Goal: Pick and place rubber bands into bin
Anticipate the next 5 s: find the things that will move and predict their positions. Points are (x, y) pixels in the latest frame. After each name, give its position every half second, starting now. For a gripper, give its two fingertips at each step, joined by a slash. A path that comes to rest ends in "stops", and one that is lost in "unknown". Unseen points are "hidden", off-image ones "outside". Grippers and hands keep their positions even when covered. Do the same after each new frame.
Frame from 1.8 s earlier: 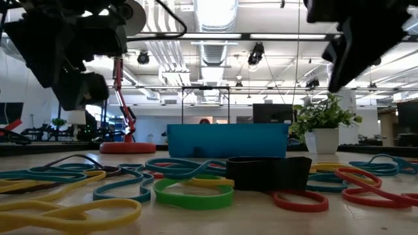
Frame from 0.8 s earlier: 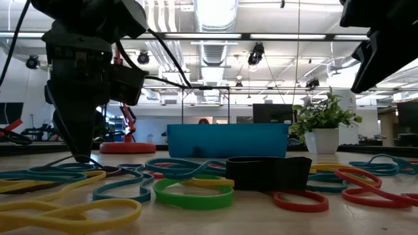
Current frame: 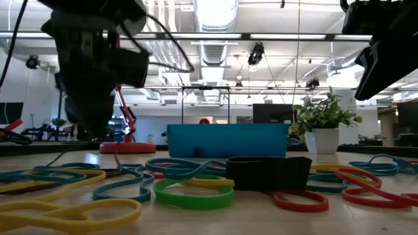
brown rubber band: (67, 167) (135, 101) (185, 71) (202, 101) hidden hidden hidden hidden hidden hidden hidden
yellow rubber band: (47, 187) (67, 172) (78, 179) stops
teal rubber band: (385, 164) (385, 164) (385, 164) (385, 164) (385, 164) (385, 164) (385, 164) (382, 162) (349, 125) (299, 99) (261, 95)
robot's left gripper: (103, 135)/(103, 135) (164, 47)/(164, 47) (205, 23)/(205, 23) (205, 74)/(205, 74) (203, 97)/(204, 96) (194, 99)/(199, 96) (193, 89)/(197, 86) (193, 83)/(197, 79) (187, 83)/(190, 78) (173, 91)/(175, 85) (155, 95)/(153, 88)
robot's right gripper: (360, 100)/(357, 101) (356, 98)/(354, 99) (353, 96)/(352, 97) (339, 80)/(339, 83) (340, 70)/(339, 77) (380, 116)/(370, 122) (388, 148)/(380, 153) (389, 171)/(385, 173) (347, 103)/(347, 103) (262, 28)/(262, 28) (257, 80)/(258, 80)

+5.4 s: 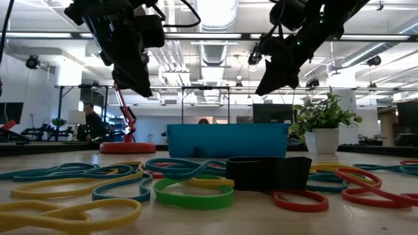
teal rubber band: (52, 172) (52, 172) (52, 172) (52, 172) (52, 172) (55, 169) (74, 151) (95, 133) (94, 143) (93, 153) (132, 136)
teal rubber band: (46, 172) (46, 172) (46, 172) (46, 172) (46, 172) (46, 170) (50, 162) (58, 157) (58, 163) (58, 169) (58, 170)
robot's left gripper: (149, 95)/(147, 86) (132, 96)/(125, 85) (98, 117)/(84, 107) (88, 144)/(71, 136) (85, 169)/(69, 163) (77, 169)/(77, 169) (98, 117)/(98, 117) (99, 122)/(99, 122) (97, 151)/(97, 151) (98, 150)/(98, 150) (168, 57)/(168, 57)
robot's right gripper: (256, 95)/(256, 96) (257, 84)/(257, 92) (285, 91)/(281, 98) (292, 96)/(289, 101) (293, 95)/(290, 101) (292, 96)/(290, 100) (292, 96)/(291, 100) (288, 96)/(286, 99) stops

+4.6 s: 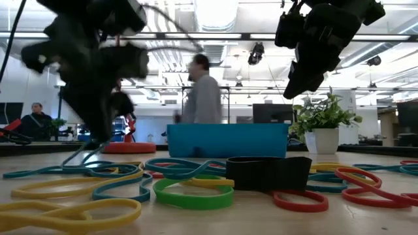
teal rubber band: (93, 155) (142, 131) (192, 108) (204, 120) hidden hidden hidden hidden hidden hidden hidden
robot's left gripper: (107, 139)/(107, 139) (180, 42)/(180, 42) (201, 66)/(201, 66) (202, 106)/(202, 106) (203, 105)/(204, 104) (185, 98)/(185, 94) (107, 102)/(101, 95) (111, 107)/(105, 100) (114, 109)/(109, 103) stops
robot's right gripper: (286, 96)/(285, 99) (286, 96)/(285, 98) (280, 91)/(279, 93) (275, 88)/(275, 91) (270, 86)/(270, 89) (272, 84)/(272, 88) (290, 90)/(289, 95) (388, 118)/(373, 124) (384, 149)/(367, 151) (407, 175)/(388, 174) (405, 186)/(397, 185)

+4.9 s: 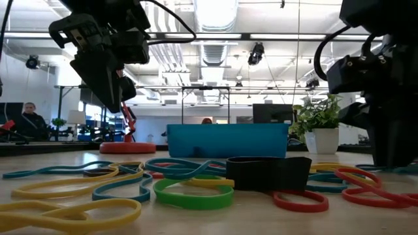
teal rubber band: (391, 169) (365, 137) (340, 104) (314, 72) (279, 75) (259, 101) hidden hidden hidden hidden hidden
robot's left gripper: (116, 111)/(111, 105) (117, 112)/(113, 107) (119, 112)/(114, 106) (125, 111)/(120, 106) (142, 102)/(139, 97) (150, 100)/(147, 95) (150, 100)/(147, 95) (117, 110)/(111, 105) (105, 111)/(98, 105) (110, 146)/(104, 144) (99, 169)/(93, 169)
robot's right gripper: (407, 186)/(395, 185) (402, 180)/(402, 180) (350, 115)/(350, 115) (301, 57)/(301, 57) (269, 60)/(269, 60) (252, 85)/(252, 85) (245, 101)/(247, 103) (252, 67)/(253, 75) (285, 77)/(283, 83) (290, 81)/(288, 84) (290, 81)/(288, 84)

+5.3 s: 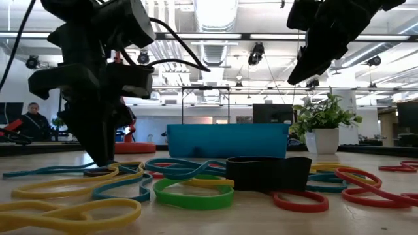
teal rubber band: (59, 170) (100, 147) (141, 124) (167, 123) (189, 126) hidden hidden hidden hidden hidden hidden
robot's left gripper: (104, 169)/(100, 169) (108, 165)/(108, 165) (148, 102)/(148, 102) (181, 77)/(181, 77) (197, 103)/(197, 103) (203, 109)/(206, 108) (198, 106)/(201, 104) (198, 84)/(200, 79) stops
robot's right gripper: (290, 81)/(289, 84) (289, 82)/(288, 85) (289, 82)/(289, 85) (289, 82)/(288, 84) (290, 81)/(291, 85) (298, 75)/(299, 81) (390, 92)/(384, 97) outside outside outside outside

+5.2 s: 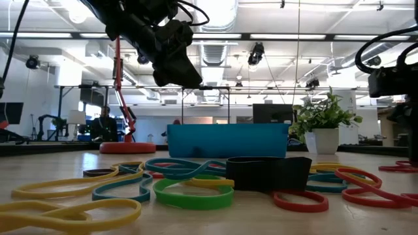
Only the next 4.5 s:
red rubber band: (403, 166) (396, 160) (377, 147) (314, 104) (270, 87) (260, 108) (259, 124) hidden hidden hidden
robot's left gripper: (197, 87)/(199, 82) (197, 86)/(199, 82) (197, 86)/(199, 81) (197, 85)/(199, 81) (198, 84)/(200, 79) (199, 83)/(201, 78) (200, 82)/(202, 77) (170, 96)/(167, 88) (172, 114)/(165, 109) (168, 143)/(157, 141)
robot's right gripper: outside outside (369, 132)/(369, 132) (289, 61)/(289, 61) (269, 85)/(269, 85) (255, 99)/(255, 99) (246, 113)/(247, 114) (255, 86)/(255, 94) (290, 81)/(287, 88) (318, 81)/(314, 89)

